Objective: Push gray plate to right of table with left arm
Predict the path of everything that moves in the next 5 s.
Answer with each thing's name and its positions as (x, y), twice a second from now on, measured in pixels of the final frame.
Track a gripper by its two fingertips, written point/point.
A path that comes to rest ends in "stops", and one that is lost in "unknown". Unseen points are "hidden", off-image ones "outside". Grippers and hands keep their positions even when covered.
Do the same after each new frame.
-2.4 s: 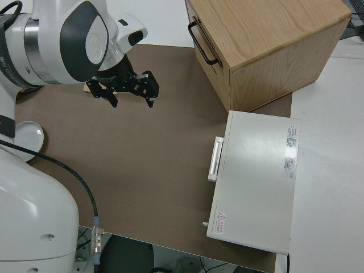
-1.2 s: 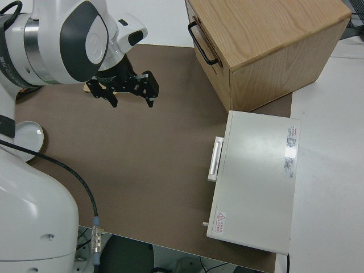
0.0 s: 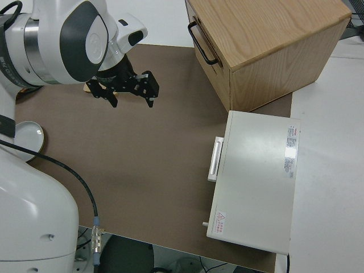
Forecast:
gray plate: (23, 143) (23, 143) (23, 143) (23, 143) (24, 143) (26, 144) (37, 147) (47, 150) (59, 152) (76, 152) (90, 154)
left gripper: outside outside (10, 143)/(3, 145) (14, 144)/(5, 146) (15, 145)/(7, 146) (12, 143)/(10, 145) (22, 146)/(20, 148) (32, 149)/(30, 151) (44, 151)/(42, 153) (60, 152)/(58, 154) (74, 154)/(72, 156)

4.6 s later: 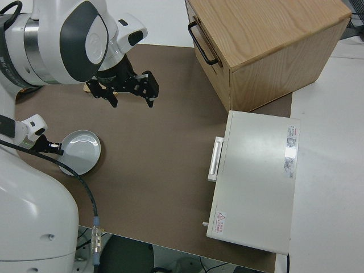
gray plate: (79, 152) (93, 154) (106, 156) (115, 159) (123, 162) (129, 164) stops
left gripper: (63, 152)/(61, 154) (76, 155)/(74, 156) (89, 157)/(87, 158) (97, 159)/(95, 161) (105, 162)/(104, 164) (112, 163)/(109, 165) (116, 162)/(108, 164) (114, 158)/(104, 159) (100, 151)/(90, 149) (89, 144)/(79, 141) outside

